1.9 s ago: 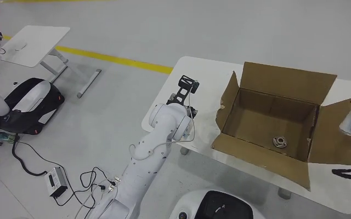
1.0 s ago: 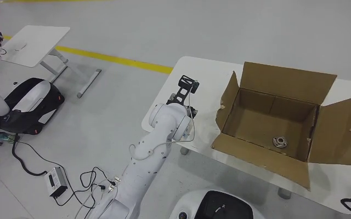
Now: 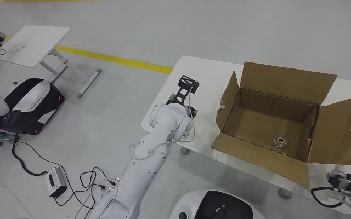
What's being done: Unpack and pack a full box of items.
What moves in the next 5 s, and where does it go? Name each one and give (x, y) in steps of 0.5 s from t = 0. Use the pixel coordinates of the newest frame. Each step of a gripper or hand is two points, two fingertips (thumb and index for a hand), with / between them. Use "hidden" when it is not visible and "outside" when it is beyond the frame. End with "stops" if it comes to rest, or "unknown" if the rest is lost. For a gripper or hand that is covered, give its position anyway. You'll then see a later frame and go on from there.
small bottle with white label: (338, 179) (332, 179) (329, 180) (329, 181) hidden hidden hidden hidden hidden hidden hidden
robot's right gripper: (328, 175)/(342, 180) (323, 176)/(336, 180) (314, 172)/(345, 180) (337, 154)/outside outside (299, 117)/(299, 117) (286, 130)/(289, 130) (285, 131)/(286, 131) (283, 136)/(283, 135) (275, 136)/(290, 133) (273, 141)/(292, 137)

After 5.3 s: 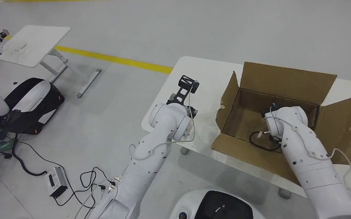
metal flange: hidden hidden hidden hidden (272, 127) (276, 121) (291, 113) (322, 111) (342, 111) (350, 113) hidden
robot's right gripper: (273, 142)/(291, 139) (272, 143)/(290, 139) (274, 140)/(283, 138) (267, 129)/(275, 128) (268, 127)/(276, 126) (268, 127)/(276, 126) (288, 109)/(299, 107) (331, 109)/(344, 108) (330, 109)/(343, 109) outside outside

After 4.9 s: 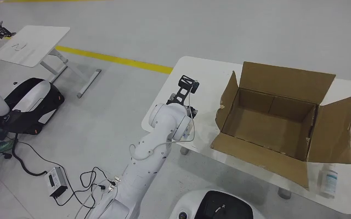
small bottle with white label: (330, 181) (330, 181) (330, 181) (330, 181) (328, 180) (320, 178) (302, 174) (297, 174) stops
robot's left gripper: (170, 97)/(199, 113) (170, 97)/(199, 113) (170, 97)/(199, 113) (170, 97)/(199, 113) (170, 97)/(199, 113) (170, 97)/(199, 113) (170, 97)/(199, 113) (170, 97)/(199, 113) (170, 97)/(199, 113) (173, 100)/(199, 119) (175, 122)/(200, 136)
robot's right gripper: outside outside outside (345, 184)/outside (342, 186)/outside (333, 172)/outside outside outside outside stops

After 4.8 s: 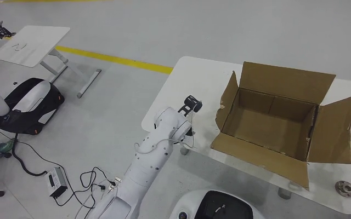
clear water bottle with blue label: (187, 125) (187, 125) (187, 125) (186, 124) (185, 124) (184, 123) (183, 122) (182, 122) (181, 111) (186, 97) (188, 93)
robot's left gripper: (173, 115)/(195, 135) (175, 122)/(200, 136) (171, 120)/(195, 131) (170, 116)/(193, 127) (170, 116)/(193, 127) (170, 116)/(193, 127) (169, 117)/(192, 127) (176, 123)/(187, 128) (176, 113)/(187, 118) (179, 99)/(190, 103) (186, 96)/(196, 101)

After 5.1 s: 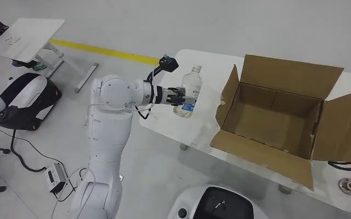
clear water bottle with blue label: (188, 93) (188, 93) (188, 93) (189, 93) (209, 86) (223, 79) (228, 81) (242, 102) (247, 105) (247, 107) (242, 109)
open cardboard box: (275, 117) (269, 116) (263, 114) (257, 112) stops
hand on the right: outside outside outside (15, 5)/(13, 8) (25, 12)/(22, 15) (27, 12)/(25, 16) (27, 12)/(25, 15) (26, 11)/(24, 14) outside outside outside
robot's left gripper: (186, 96)/(196, 101) (186, 96)/(196, 101) (186, 96)/(196, 101) (186, 96)/(196, 101) (206, 86)/(215, 93) (224, 86)/(236, 94) (217, 79)/(228, 87) (237, 108)/(250, 113) (238, 111)/(250, 116) (242, 110)/(258, 111) (233, 114)/(249, 117)
robot's right gripper: outside (334, 116)/(334, 116) (309, 115)/(309, 115) (315, 104)/(315, 104) outside outside outside outside outside stops

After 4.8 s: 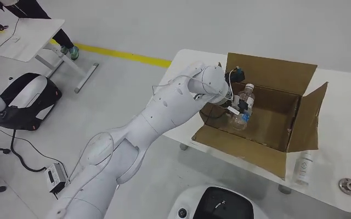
clear water bottle with blue label: (243, 108) (240, 111) (238, 115) (236, 118) stops
robot's left gripper: (236, 112)/(252, 114) (232, 115)/(249, 118) (225, 106)/(258, 115) (215, 81)/(242, 106) (207, 85)/(232, 113) (204, 82)/(229, 111) (197, 73)/(213, 106) (195, 69)/(208, 100) (189, 58)/(205, 87) (193, 61)/(210, 92) (209, 75)/(217, 109)

